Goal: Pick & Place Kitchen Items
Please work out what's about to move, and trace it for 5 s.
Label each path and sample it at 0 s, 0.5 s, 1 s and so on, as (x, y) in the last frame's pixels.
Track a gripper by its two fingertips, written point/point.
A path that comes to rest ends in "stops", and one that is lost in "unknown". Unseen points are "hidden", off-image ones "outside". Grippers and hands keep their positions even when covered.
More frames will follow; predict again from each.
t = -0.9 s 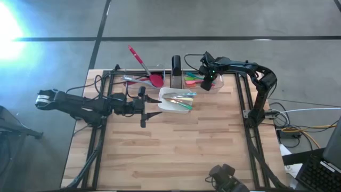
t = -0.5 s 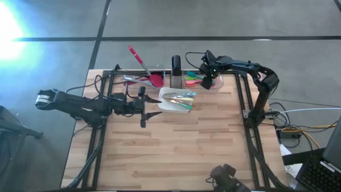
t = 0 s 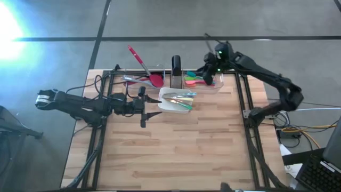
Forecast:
robot's left gripper: (162, 102)/(162, 112) (162, 102)/(162, 112) (162, 102)/(162, 112) (162, 102)/(162, 112) (162, 102)/(162, 112) (162, 102)/(162, 112) (162, 102)/(162, 112) (150, 108)/(148, 117) (137, 113)/(134, 122) (136, 116)/(134, 125) (135, 116)/(133, 124)
robot's right gripper: (196, 74)/(197, 71) (208, 72)/(208, 68) (218, 90)/(218, 86) (217, 115)/(216, 111) (218, 121)/(217, 118) stops

